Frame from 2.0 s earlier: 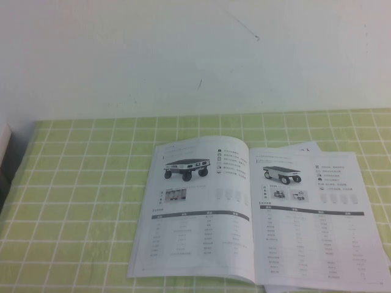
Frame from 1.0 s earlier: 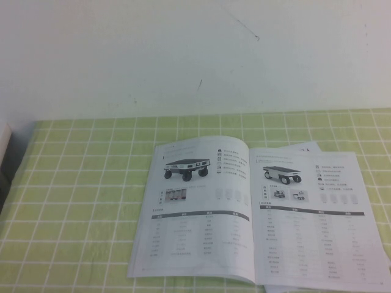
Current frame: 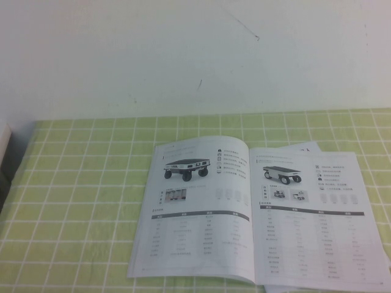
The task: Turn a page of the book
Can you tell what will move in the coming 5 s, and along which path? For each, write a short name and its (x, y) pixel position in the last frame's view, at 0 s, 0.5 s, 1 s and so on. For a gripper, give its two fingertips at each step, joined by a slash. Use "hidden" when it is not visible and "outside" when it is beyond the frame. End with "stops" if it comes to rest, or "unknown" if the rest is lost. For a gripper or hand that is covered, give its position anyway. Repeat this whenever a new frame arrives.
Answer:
robot's left gripper: outside outside outside (46, 195)/(46, 195) (169, 162)/(169, 162) (229, 147)/(229, 147) (255, 188)/(255, 188) (238, 211)/(238, 211) (237, 217)/(238, 217) stops
robot's right gripper: outside outside outside outside outside outside outside outside (368, 229)/outside (357, 236)/(381, 236) (356, 240)/(381, 240)

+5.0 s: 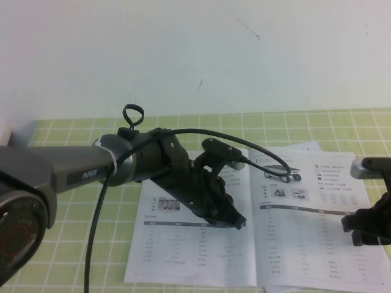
robot's right gripper: (356, 240)/(381, 240) (363, 236)/(388, 236) (354, 237)/(379, 238) (353, 236)/(377, 237) (347, 232)/(371, 235) (333, 227)/(356, 230) (331, 220)/(350, 221) (374, 231)/(390, 228) (351, 239)/(379, 237) (354, 238)/(381, 236) (355, 238)/(380, 236)

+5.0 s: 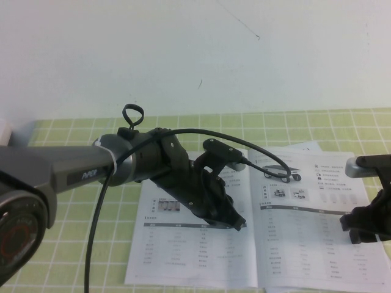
robot's right gripper: (355, 238)/(380, 236) (352, 237)/(377, 237) (352, 237)/(376, 236) (348, 233)/(370, 234) (344, 219)/(364, 218) (358, 227)/(383, 225) (353, 233)/(377, 231) (348, 231)/(371, 230) (341, 229)/(364, 228) (339, 227)/(361, 226) (352, 216)/(371, 214)

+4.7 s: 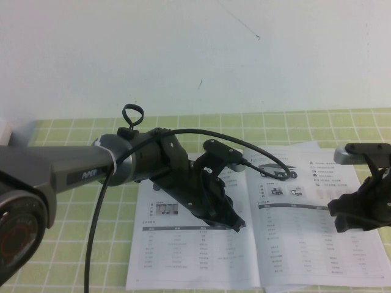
open white booklet: (254, 220) (253, 220) (253, 220) (253, 220) (252, 219) (251, 217) (247, 215) (249, 213) stops
robot's left gripper: (238, 220)/(238, 220) (238, 220)/(238, 220) (238, 220)/(238, 220) (237, 221)/(237, 221) (236, 221)/(236, 221) (236, 221)/(236, 221) (236, 222)/(236, 222) (235, 222)/(235, 222) (235, 221)/(235, 221) (207, 192)/(207, 192) (277, 195)/(277, 195)
robot's right gripper: (339, 226)/(361, 226) (365, 217)/(380, 215) (347, 232)/(375, 230) (344, 230)/(371, 228) (328, 224)/(353, 224) (319, 225)/(342, 226) (291, 214)/(308, 216) (288, 214)/(302, 216) (277, 203)/(290, 204) (275, 199)/(287, 200) (275, 198)/(286, 198)

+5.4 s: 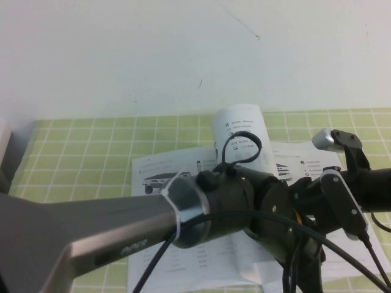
robot's left gripper: (324, 260)/(324, 260) (308, 259)/(308, 259) (301, 257)/(301, 258) (296, 256)/(296, 256) (290, 250)/(290, 250) (295, 248)/(295, 248) (295, 248)/(295, 248) (311, 237)/(311, 237) (312, 236)/(312, 236) (254, 179)/(254, 179) (214, 208)/(214, 208)
robot's right gripper: (275, 198)/(286, 198) (275, 198)/(286, 198) (277, 201)/(289, 201) (279, 203)/(290, 202) (279, 202)/(291, 201) (291, 199)/(304, 196) (286, 200)/(310, 195) (304, 185)/(327, 180) (310, 183)/(328, 180) (329, 175)/(341, 173) (349, 207)/(359, 204)

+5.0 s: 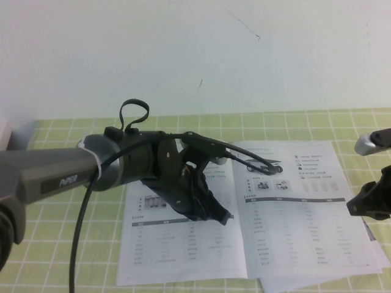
robot's left gripper: (214, 208)/(214, 208) (221, 213)/(221, 213) (221, 213)/(221, 213) (221, 213)/(221, 213) (221, 213)/(222, 213) (222, 222)/(222, 222) stops
robot's right gripper: (349, 207)/(359, 204) (349, 220)/(369, 216) (341, 206)/(361, 202) (333, 211)/(353, 209) (332, 211)/(351, 209) (328, 213)/(345, 211) (320, 204)/(336, 202) (354, 190)/(355, 190) (357, 209)/(363, 208) (339, 221)/(362, 217) (333, 212)/(355, 208)

